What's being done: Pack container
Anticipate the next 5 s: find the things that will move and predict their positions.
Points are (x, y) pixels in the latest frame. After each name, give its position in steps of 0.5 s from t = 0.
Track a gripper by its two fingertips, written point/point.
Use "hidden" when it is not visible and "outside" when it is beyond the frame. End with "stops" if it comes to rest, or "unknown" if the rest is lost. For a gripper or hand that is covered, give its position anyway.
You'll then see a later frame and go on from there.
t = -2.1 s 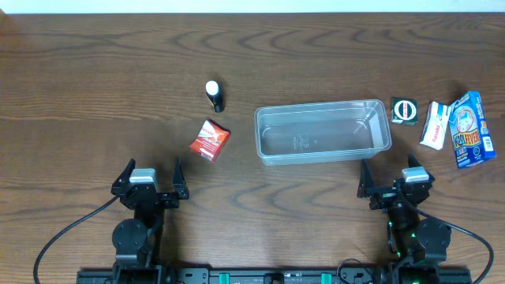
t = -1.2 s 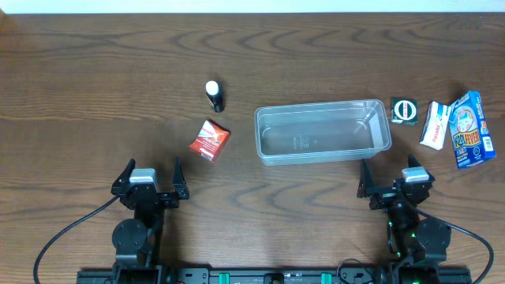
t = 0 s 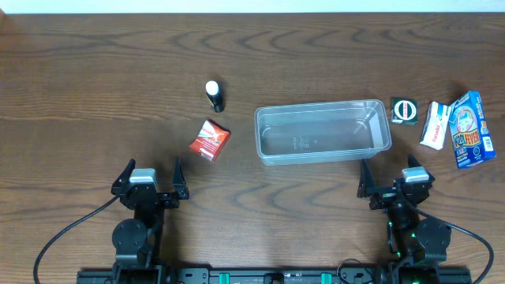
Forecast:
robot's left gripper: (134, 161)/(176, 159) (134, 161)/(176, 159) (143, 157)/(185, 160) (144, 139)/(187, 143) (157, 108)/(195, 103) (168, 92)/(204, 78) (182, 95)/(219, 81) (189, 83)/(225, 69) (190, 82)/(222, 67) (194, 89)/(220, 77) (199, 93)/(217, 84)

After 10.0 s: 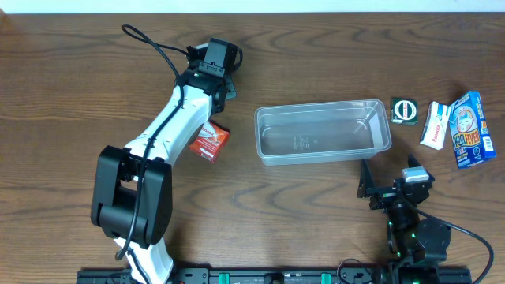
robot's left gripper: (204, 90)/(216, 86) (204, 91)/(216, 87) (206, 88)/(215, 86) (200, 81)/(210, 79) (215, 76)/(226, 74) (264, 92)/(275, 93) (275, 102)/(285, 104) (272, 101)/(282, 103) (269, 109)/(279, 111) (266, 114)/(276, 115) (265, 116)/(275, 117)

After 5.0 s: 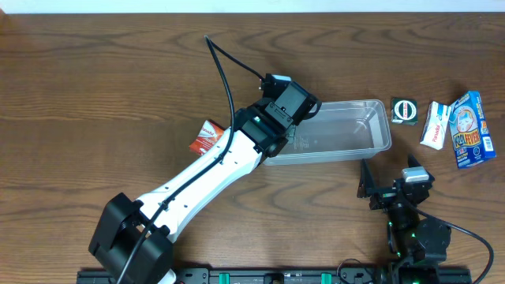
robot's left gripper: (265, 116)/(275, 117) (263, 122)/(273, 123) (262, 126)/(272, 127) (262, 128)/(272, 129) (262, 128)/(272, 129) (262, 128)/(272, 129) (262, 127)/(272, 129) (257, 125)/(279, 128) (251, 117)/(274, 120) (173, 95)/(210, 90) (180, 118)/(216, 129)

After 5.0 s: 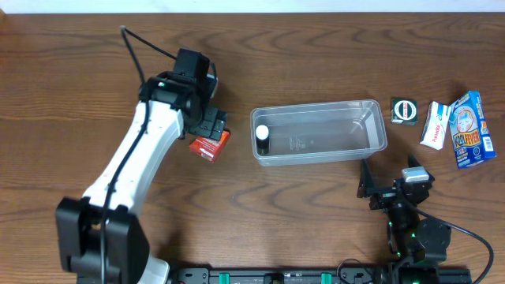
small red box: (210, 140) (210, 140) (210, 140) (210, 140) (210, 140) (211, 141) (211, 140) (211, 128) (209, 103) (264, 90) hidden
robot's left gripper: (180, 118)/(216, 129) (192, 129)/(225, 140) (196, 136)/(227, 147) (197, 138)/(228, 149) (197, 137)/(228, 148) (198, 140)/(226, 150) (201, 141)/(223, 149) (202, 137)/(223, 143) (195, 104)/(221, 105) (252, 90)/(279, 93) (287, 115)/(312, 118)

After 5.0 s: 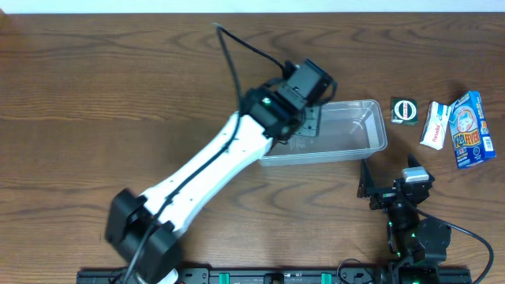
robot's left gripper: (287, 115)/(312, 118) (283, 125)/(307, 126) (278, 134)/(301, 135) (274, 139)/(299, 140) (274, 138)/(302, 138) (301, 129)/(307, 130) (319, 132)/(320, 132) (319, 146)/(319, 146) (311, 140)/(312, 140) (309, 142)/(309, 142) (304, 139)/(304, 139)

